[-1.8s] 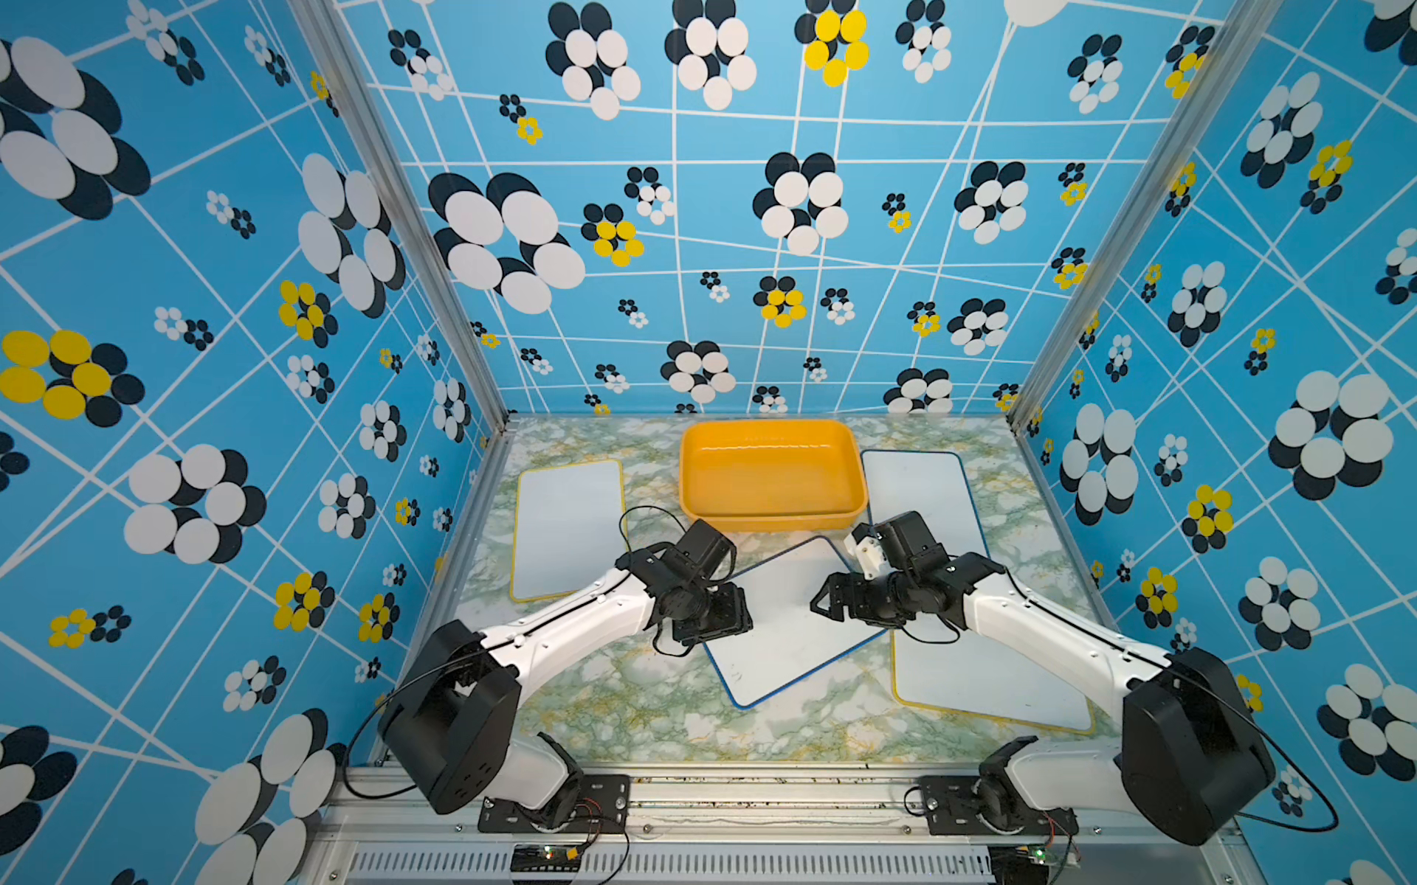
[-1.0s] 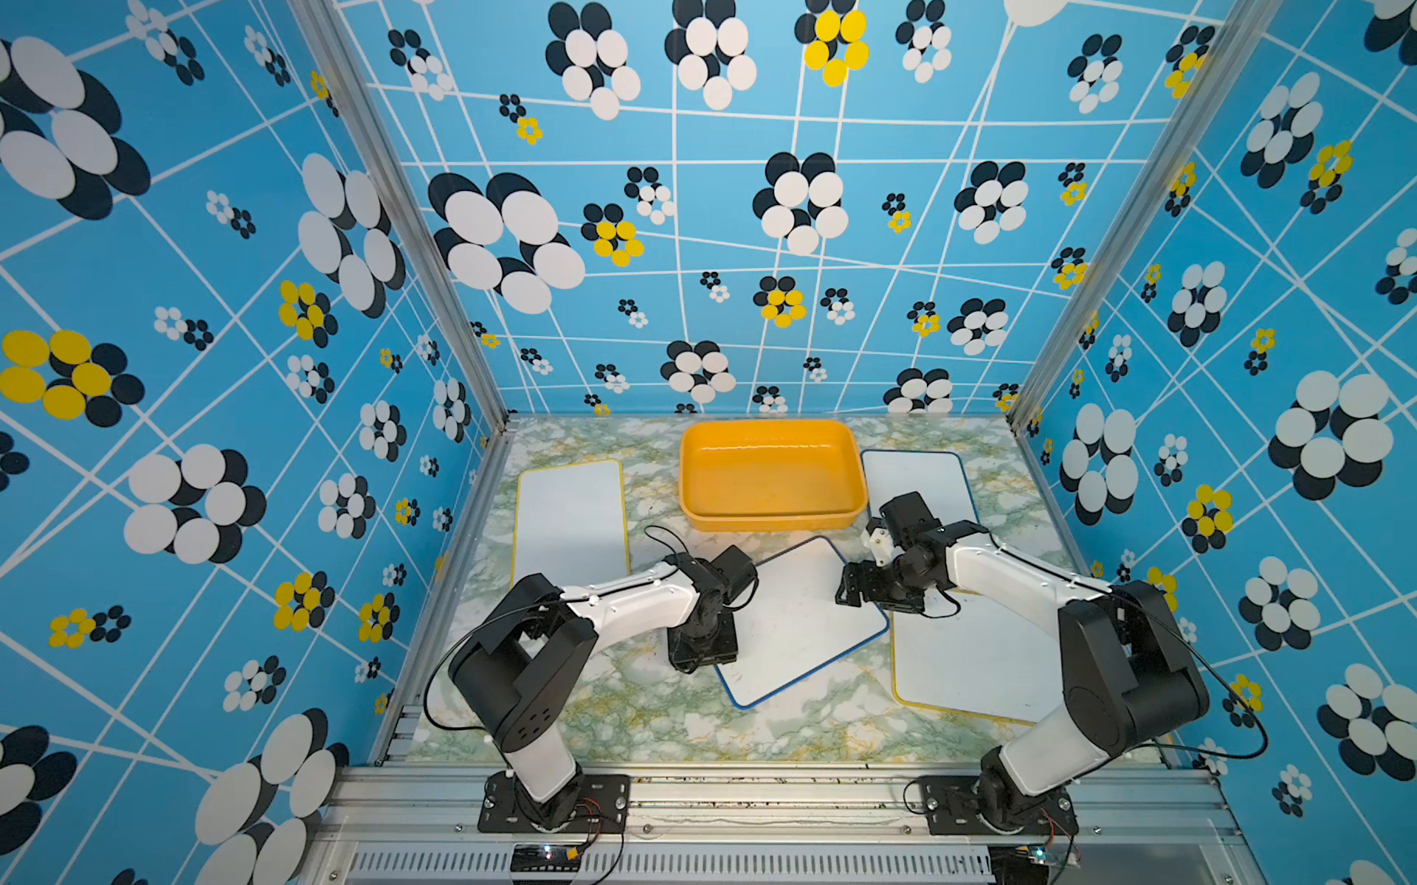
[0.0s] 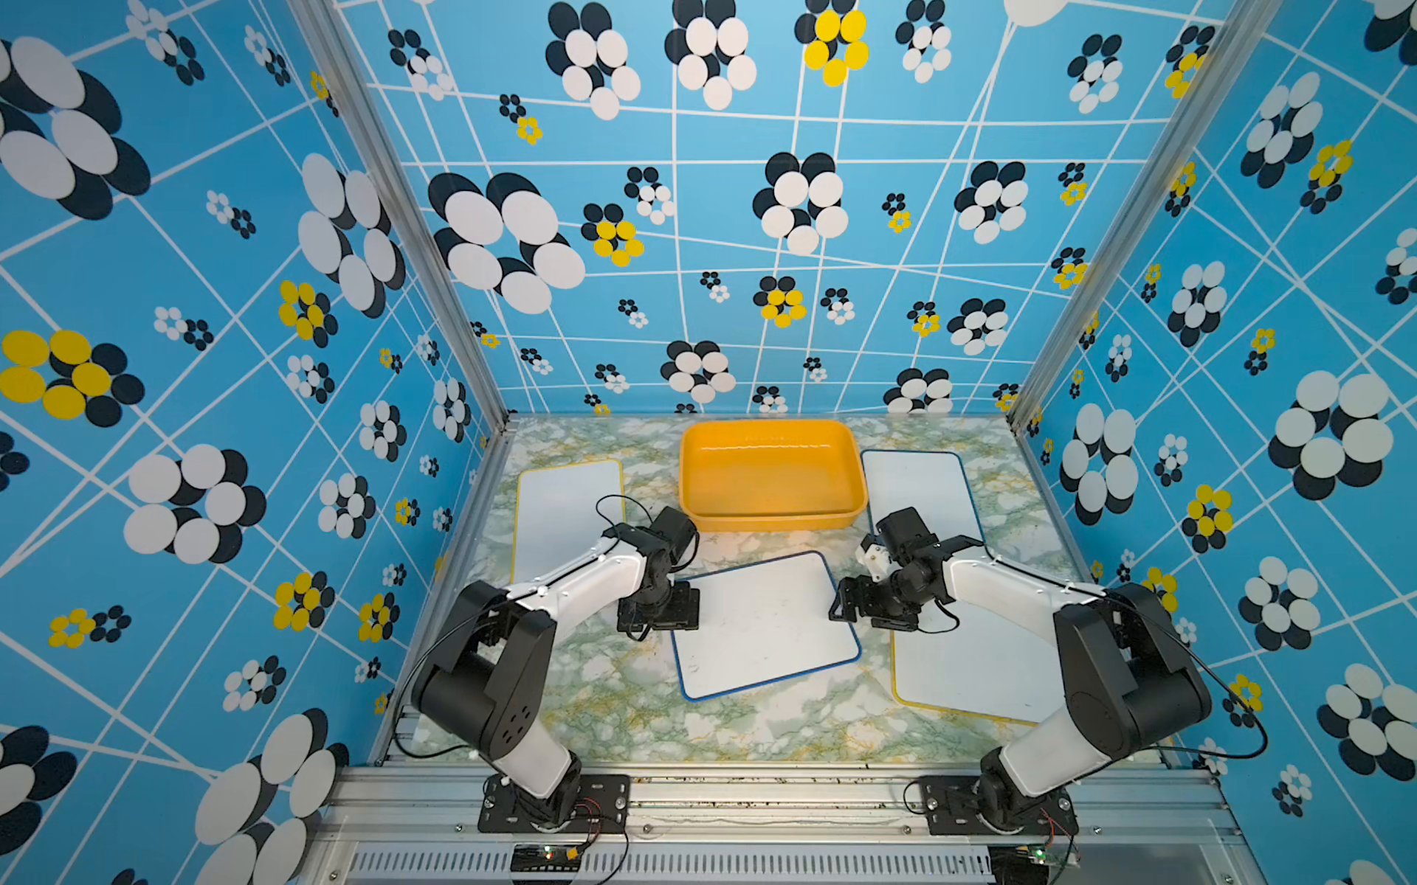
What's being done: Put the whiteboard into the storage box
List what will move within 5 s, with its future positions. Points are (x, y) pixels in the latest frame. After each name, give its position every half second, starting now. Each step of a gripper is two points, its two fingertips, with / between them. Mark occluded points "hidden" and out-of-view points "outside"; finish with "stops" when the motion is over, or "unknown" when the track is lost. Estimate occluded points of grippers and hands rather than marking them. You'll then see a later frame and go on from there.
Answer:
blue-framed whiteboard: (762, 622) (762, 622) (748, 626) (750, 624) (752, 623) (752, 624) (751, 628) (748, 626) (747, 615) (739, 610) (732, 616)
robot's left gripper: (643, 628)/(689, 627) (651, 677)/(707, 671) (668, 686)/(722, 668) (693, 701)/(729, 658) (688, 691)/(723, 649) (658, 650)/(706, 633) (636, 646)/(690, 641) (659, 656)/(713, 651) (675, 656)/(716, 625) (695, 649)/(725, 616) (668, 642)/(701, 617)
robot's right gripper: (831, 615)/(872, 623) (817, 619)/(857, 624) (802, 629)/(840, 632) (808, 612)/(846, 616) (809, 614)/(848, 619) (802, 653)/(842, 659) (810, 651)/(853, 658) (800, 646)/(839, 656) (802, 613)/(841, 621) (795, 620)/(833, 625) (786, 645)/(823, 647)

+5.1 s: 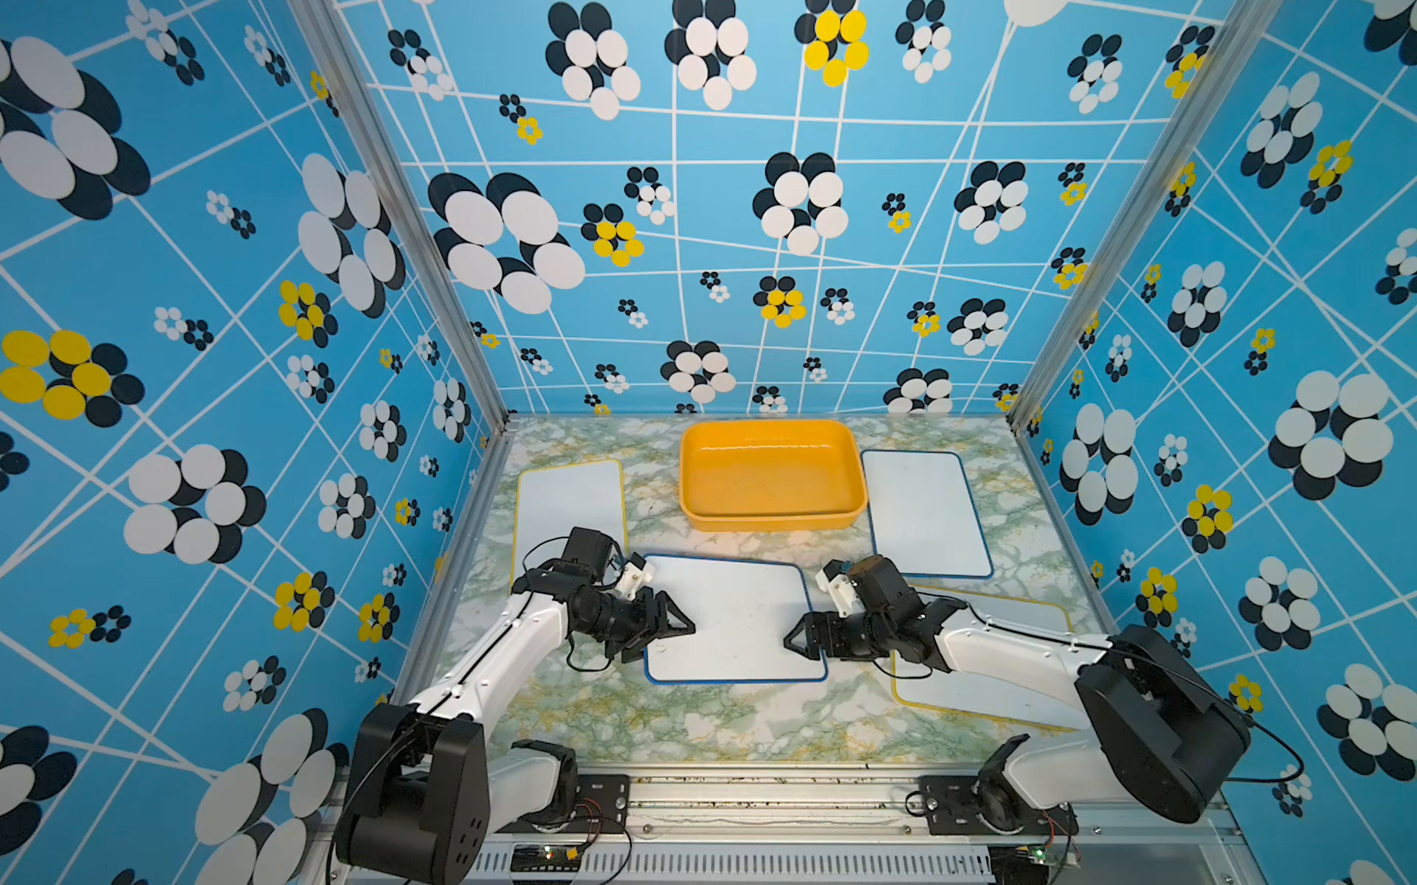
blue-framed whiteboard: (731, 617) (744, 608) (726, 599) (745, 519) (767, 453) (781, 481) stops
yellow-framed whiteboard: (985, 655) (985, 655) (985, 655) (985, 655) (985, 655) (985, 655) (985, 655) (985, 655) (984, 655) (971, 651) (923, 636)
robot's left gripper: (671, 646)/(694, 628) (685, 628)/(688, 626) (679, 616)/(681, 615) (689, 523)/(691, 522) (728, 441)/(729, 439) (748, 432)/(749, 430) (744, 478)/(745, 476) (728, 487)/(742, 476) (692, 496)/(723, 481) (672, 541)/(705, 527) (657, 585)/(690, 571)
robot's right gripper: (787, 645)/(824, 647) (797, 652)/(835, 656) (828, 632)/(871, 640) (851, 567)/(895, 578) (867, 558)/(913, 570) (877, 565)/(925, 578) (878, 566)/(926, 578) (882, 575)/(931, 588) (898, 601)/(951, 615) (880, 640)/(923, 658) (844, 633)/(885, 649)

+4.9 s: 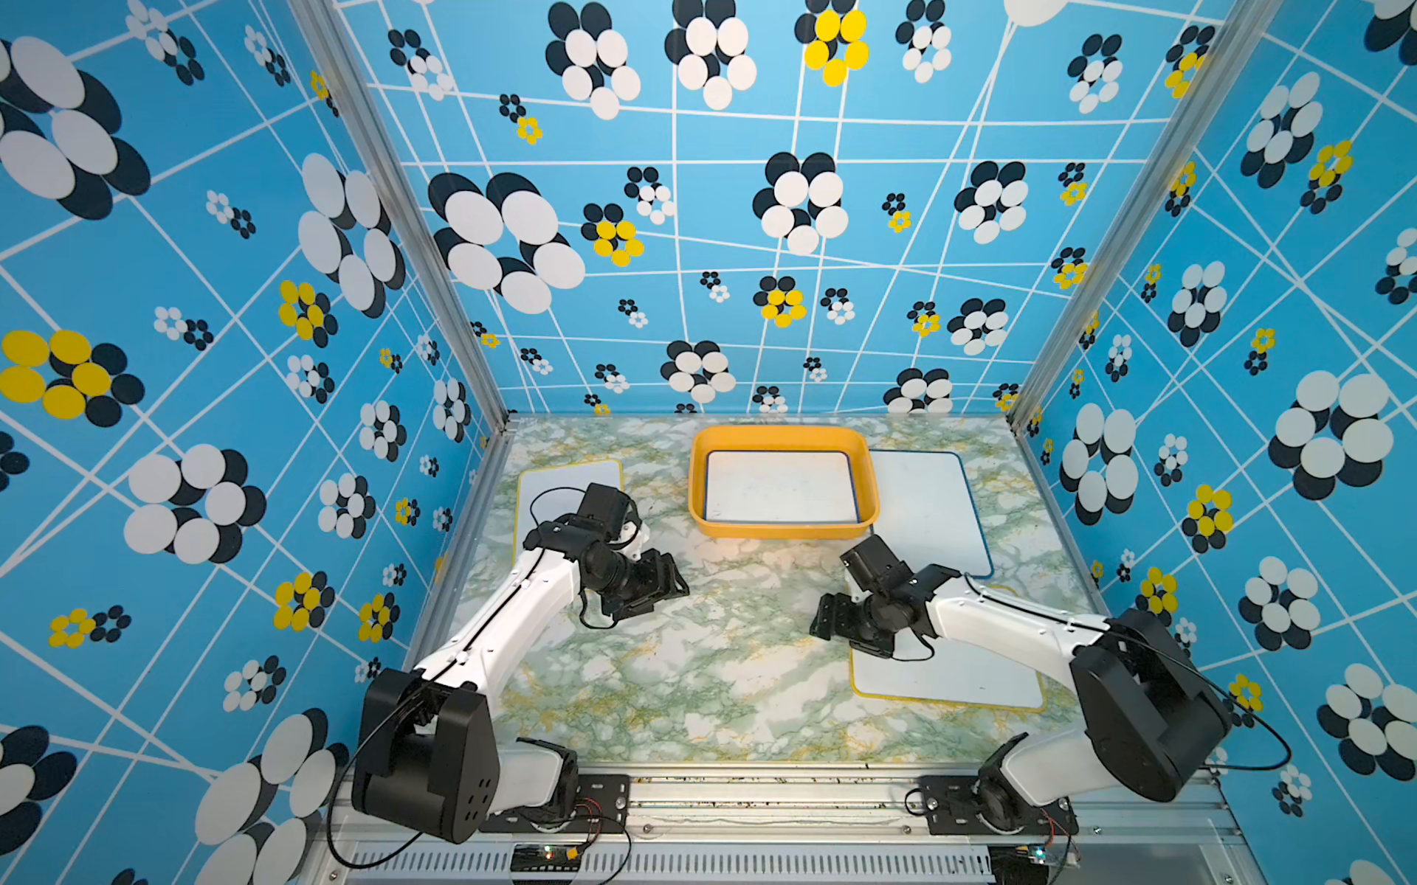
yellow-framed whiteboard: (939, 637) (850, 630) (822, 629) (815, 628) (815, 628) (815, 628) (808, 623) (821, 617) (808, 620) (795, 625) (784, 629)
robot's left gripper: (659, 582)/(692, 567) (651, 630)/(684, 614) (650, 657)/(682, 638) (672, 658)/(706, 644) (696, 644)/(734, 634) (707, 646)/(757, 643) (717, 656)/(762, 636) (739, 653)/(763, 619) (734, 648)/(760, 618) (696, 633)/(744, 625) (671, 642)/(725, 647)
robot's right gripper: (850, 634)/(891, 650) (760, 625)/(799, 636) (684, 629)/(722, 636) (810, 565)/(854, 579) (873, 625)/(921, 641) (864, 625)/(908, 643) (853, 610)/(892, 629) (870, 599)/(908, 619) (866, 600)/(905, 622) (840, 638)/(880, 658) (836, 637)/(877, 655)

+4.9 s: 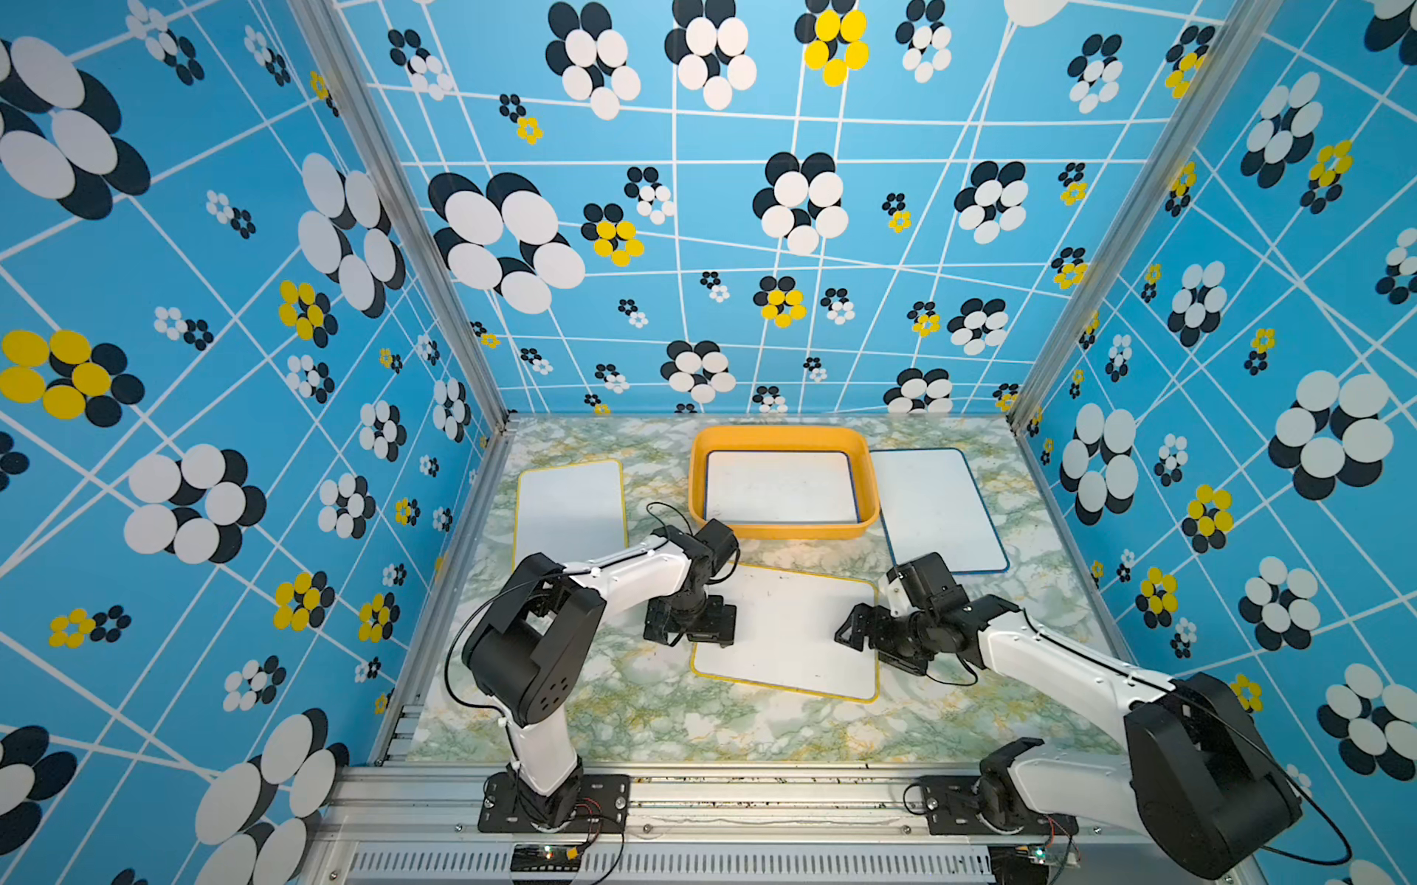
yellow-framed whiteboard: (786, 631) (777, 621) (779, 609) (785, 603) (777, 615) (765, 618) (759, 617) (760, 611) (758, 585) (768, 516) (783, 463)
robot's left gripper: (668, 642)/(723, 645) (688, 645)/(743, 652) (689, 648)/(737, 629) (703, 626)/(740, 602) (697, 654)/(726, 629) (700, 640)/(710, 629) (691, 645)/(701, 635) (715, 626)/(716, 625) (702, 611)/(704, 610) (718, 532)/(720, 531) (735, 465)/(736, 464)
robot's right gripper: (837, 638)/(879, 656) (830, 627)/(868, 645) (828, 611)/(862, 625) (837, 603)/(873, 618) (832, 608)/(867, 621) (817, 625)/(849, 637) (814, 627)/(846, 640) (816, 625)/(847, 638) (832, 636)/(871, 653) (853, 596)/(895, 614) (863, 581)/(906, 599)

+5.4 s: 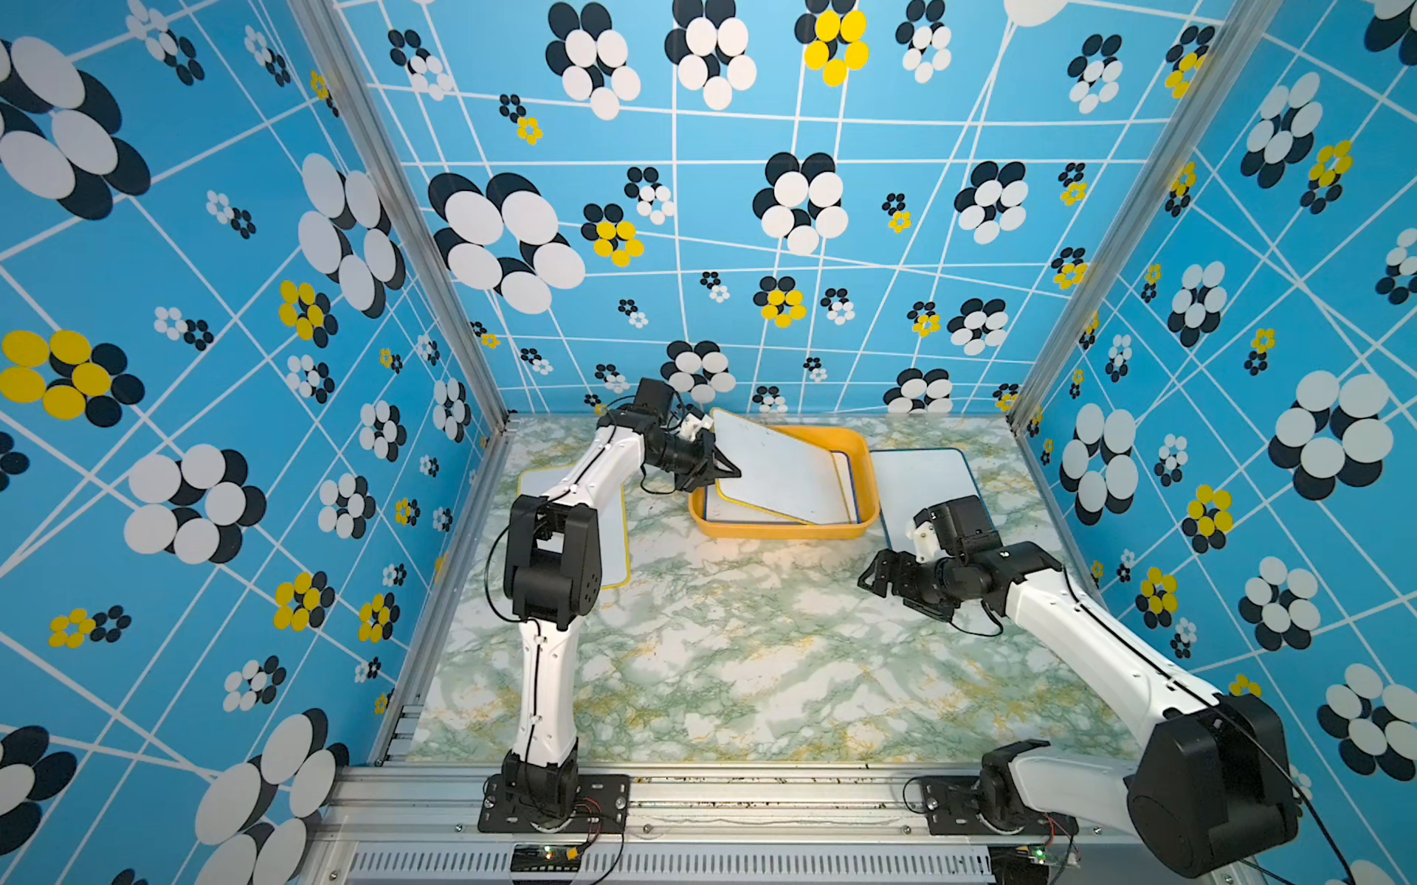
yellow-framed whiteboard: (569, 527) (569, 527) (569, 527) (569, 527) (569, 527) (569, 527) (569, 527) (569, 527) (574, 528) (579, 534) (600, 556)
robot's left gripper: (739, 474)/(740, 472) (704, 465)/(724, 454) (666, 509)/(691, 503) (591, 590)/(608, 582) (580, 586)/(589, 581) (580, 604)/(587, 599) (570, 581)/(586, 569) (571, 590)/(586, 578) (587, 599)/(602, 589) (588, 608)/(610, 594) (617, 617)/(642, 609)
robot's right gripper: (860, 581)/(904, 600) (858, 583)/(901, 601) (857, 593)/(898, 614) (845, 614)/(883, 637) (834, 615)/(871, 638) (834, 617)/(871, 640) (832, 618)/(868, 642) (832, 620)/(869, 644) (837, 625)/(873, 649) stops

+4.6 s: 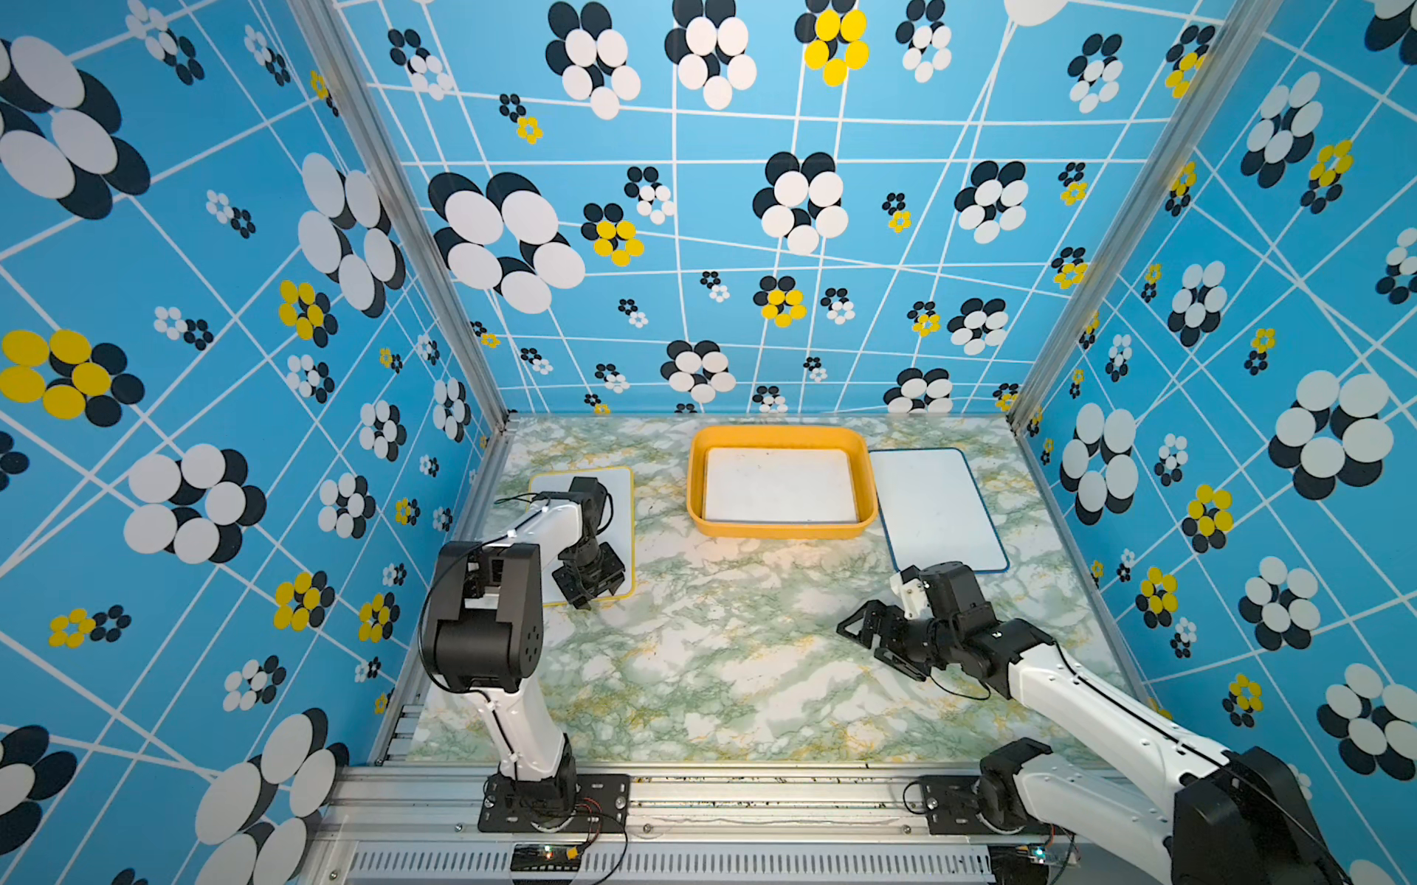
yellow-framed whiteboard: (580, 535) (605, 562) (643, 595) (672, 605) (681, 606) (682, 606) (682, 606) (699, 606) (740, 614) (774, 631) (780, 642)
robot's left gripper: (590, 609)/(612, 595) (626, 621)/(651, 615) (688, 650)/(715, 648) (752, 648)/(777, 642) (662, 571)/(687, 559) (599, 561)/(623, 547) (589, 554)/(611, 539) (610, 565)/(632, 549) (648, 593)/(671, 578) (696, 628)/(720, 614) (672, 677)/(703, 662)
robot's right gripper: (839, 629)/(875, 653) (842, 636)/(877, 660) (847, 641)/(883, 664) (847, 648)/(883, 673) (816, 658)/(852, 681) (769, 637)/(802, 663) (748, 633)/(778, 662) (745, 623)/(769, 657) (785, 628)/(809, 666) (829, 643)/(874, 671) (822, 648)/(872, 665)

